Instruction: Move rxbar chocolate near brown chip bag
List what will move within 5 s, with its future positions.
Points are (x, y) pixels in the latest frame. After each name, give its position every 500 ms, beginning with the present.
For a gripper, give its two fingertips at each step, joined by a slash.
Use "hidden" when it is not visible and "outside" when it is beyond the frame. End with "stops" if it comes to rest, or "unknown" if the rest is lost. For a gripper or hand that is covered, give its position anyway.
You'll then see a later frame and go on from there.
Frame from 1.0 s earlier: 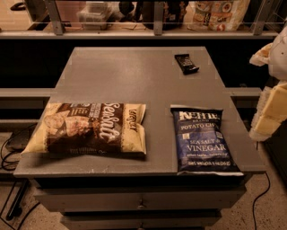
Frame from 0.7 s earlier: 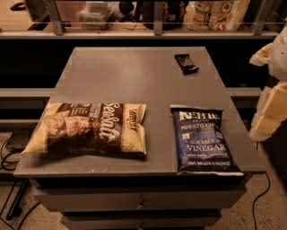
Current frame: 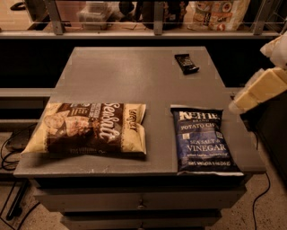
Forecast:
black rxbar chocolate bar: (187, 64) (187, 64) (187, 64) (187, 64) (187, 64) (187, 64) (187, 64) (187, 64) (187, 64) (183, 64) (175, 65)
robot gripper: (233, 109)/(237, 99) (215, 86)/(219, 79) (202, 66)/(205, 62) (189, 64)/(192, 60) (178, 66)/(182, 62) (167, 72)/(172, 66) (167, 70)/(171, 64) (167, 69)/(171, 63) (167, 71)/(172, 64) (172, 71)/(174, 65) (171, 69)/(172, 65)

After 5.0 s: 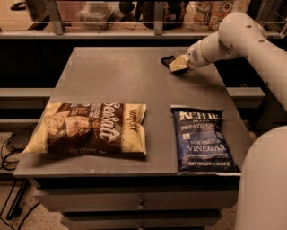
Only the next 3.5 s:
black rxbar chocolate bar: (175, 65) (162, 67) (152, 71) (143, 82) (133, 94) (131, 97) (130, 101) (129, 103)
robot gripper: (171, 69)/(172, 65) (162, 66)/(163, 63) (156, 65)/(156, 62) (147, 76)/(146, 73) (138, 88)/(137, 84) (134, 92)/(133, 89) (130, 97)/(130, 93) (128, 101)/(127, 95)

